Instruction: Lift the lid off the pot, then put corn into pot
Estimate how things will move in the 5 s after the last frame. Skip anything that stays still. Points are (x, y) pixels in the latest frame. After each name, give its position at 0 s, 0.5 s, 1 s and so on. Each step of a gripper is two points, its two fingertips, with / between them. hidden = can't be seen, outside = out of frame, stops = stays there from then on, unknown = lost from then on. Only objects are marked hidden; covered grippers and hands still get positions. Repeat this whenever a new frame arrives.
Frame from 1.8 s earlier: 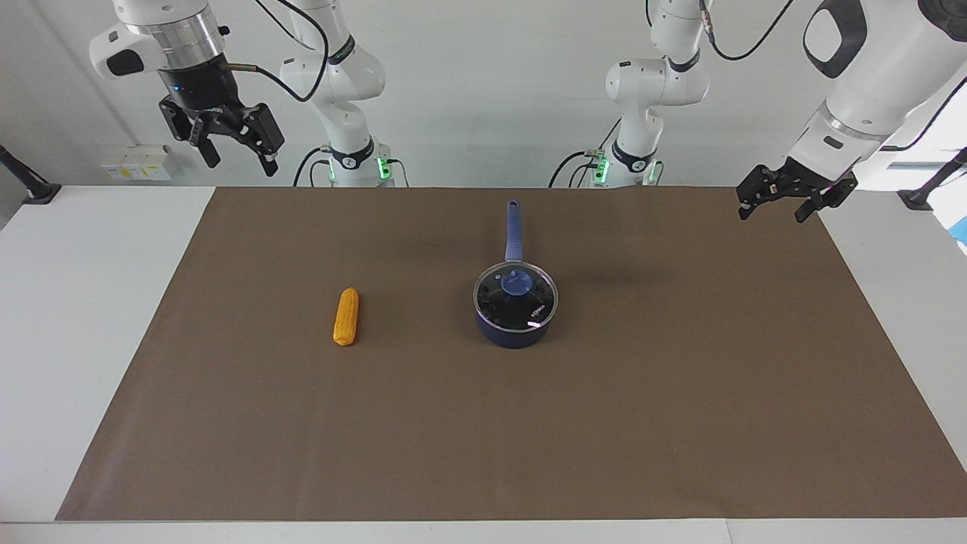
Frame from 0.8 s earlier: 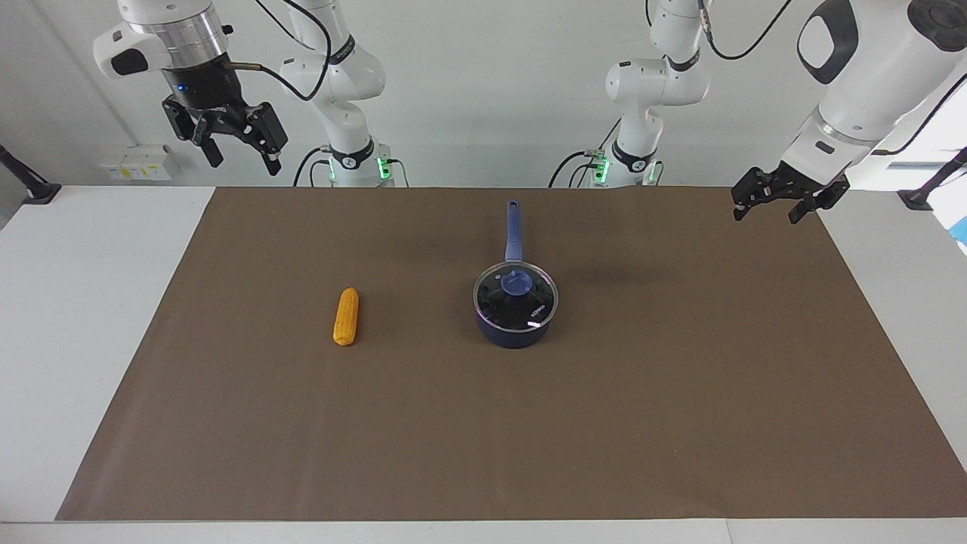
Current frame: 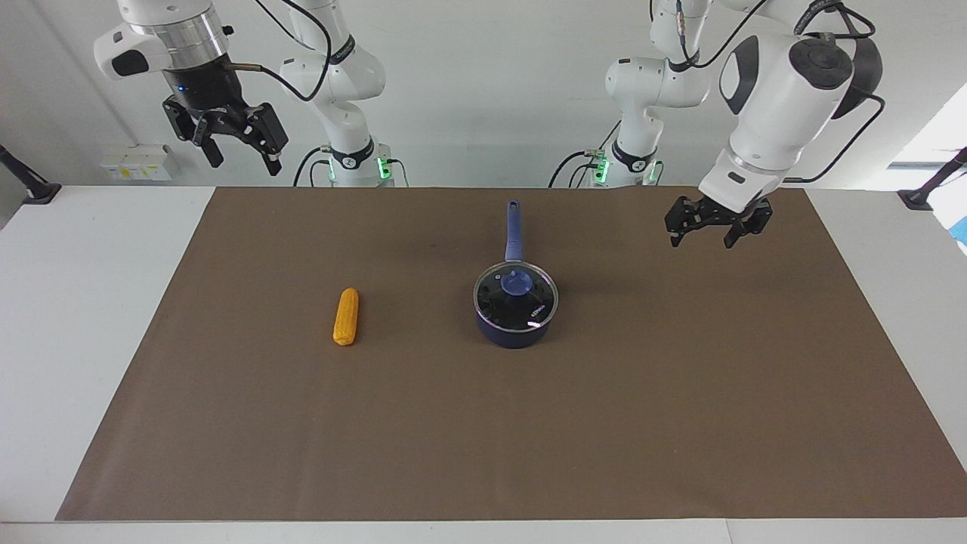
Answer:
glass lid with blue knob: (515, 295) (515, 295) (515, 295) (515, 295) (515, 295) (515, 295) (515, 295) (518, 293) (538, 295) (565, 298) (629, 299)
robot's left gripper: (679, 243)/(729, 244) (609, 256)/(656, 255) (545, 269)/(590, 267) (501, 275)/(544, 272) (486, 285)/(528, 282) (493, 293)/(535, 288) (495, 295)/(536, 290) (503, 297)/(527, 293) (510, 298)/(534, 294) (553, 302)/(577, 295) (619, 303)/(643, 297)
robot's right gripper: (220, 164)/(274, 172) (219, 164)/(273, 172) (218, 164)/(271, 173) (220, 162)/(272, 171) (222, 163)/(274, 171) (224, 161)/(275, 170) (225, 161)/(276, 170) (225, 161)/(277, 170) (228, 171)/(280, 180) (250, 222)/(297, 230) (292, 274)/(334, 281)

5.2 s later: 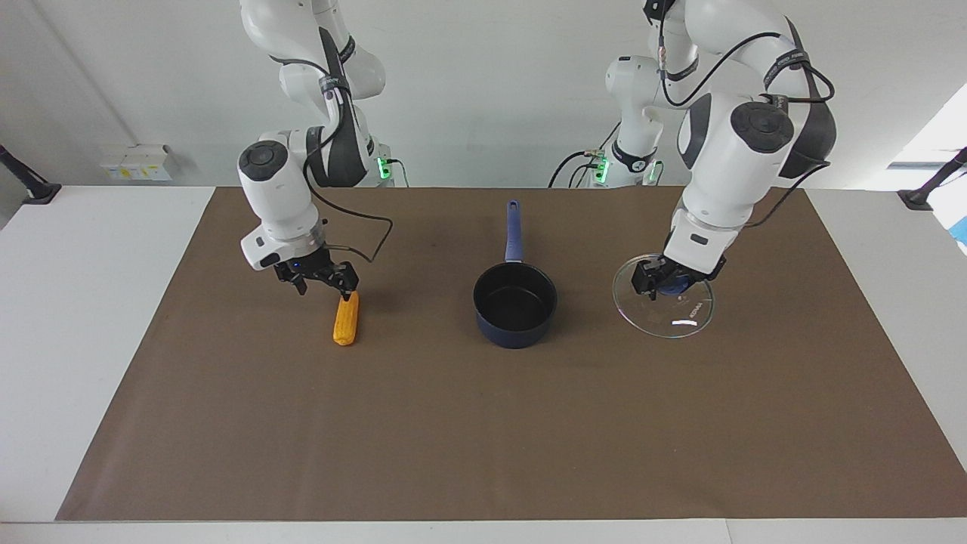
glass lid with blue knob: (663, 296) (724, 273) (745, 255) (746, 258) (725, 272) (713, 277) stops
yellow corn cob: (346, 316) (346, 316) (353, 316) (396, 294) (458, 273) (491, 284) (506, 296) (512, 302) (512, 309) stops
robot's left gripper: (649, 299)/(675, 294) (714, 275)/(740, 273) (740, 254)/(764, 253) (737, 260)/(759, 259) (715, 277)/(735, 275) (704, 280)/(724, 278) (699, 278)/(733, 275) (708, 271)/(748, 271) (708, 257)/(754, 260) (724, 238)/(773, 242) (732, 222)/(782, 226)
robot's right gripper: (305, 291)/(345, 297) (331, 319)/(362, 323) (338, 326)/(354, 328) (390, 294)/(408, 293) (445, 274)/(464, 272) (494, 280)/(511, 281) (499, 295)/(515, 297) (508, 299)/(524, 302) (506, 311)/(522, 314) (503, 310)/(525, 315) (501, 302)/(533, 307)

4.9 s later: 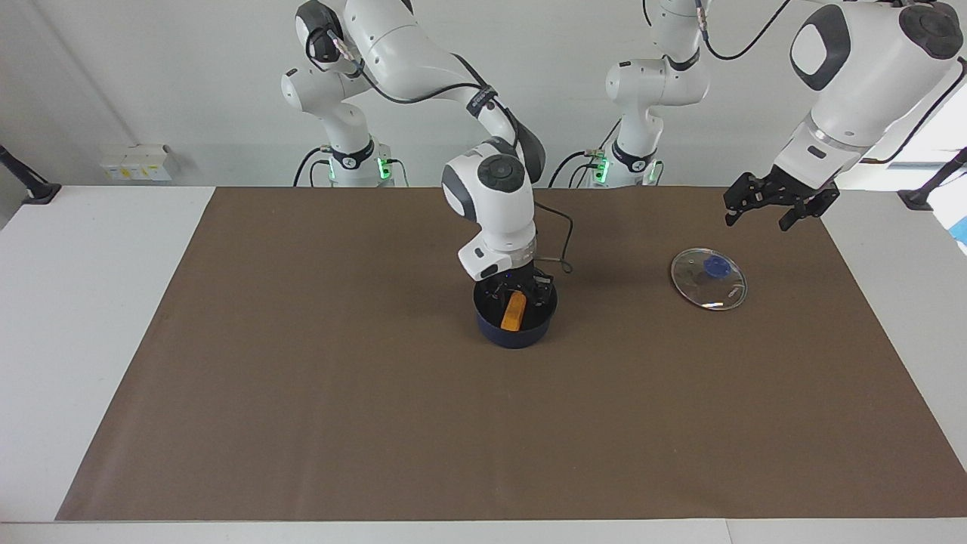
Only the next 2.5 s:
robot's left gripper: (732, 222)/(782, 226) (735, 215)/(785, 218) (739, 205)/(792, 208) stops
robot's right gripper: (502, 305)/(532, 310) (453, 271)/(498, 278) (330, 245)/(378, 252) (254, 200)/(307, 208) (218, 174)/(272, 185) (217, 180)/(271, 190)

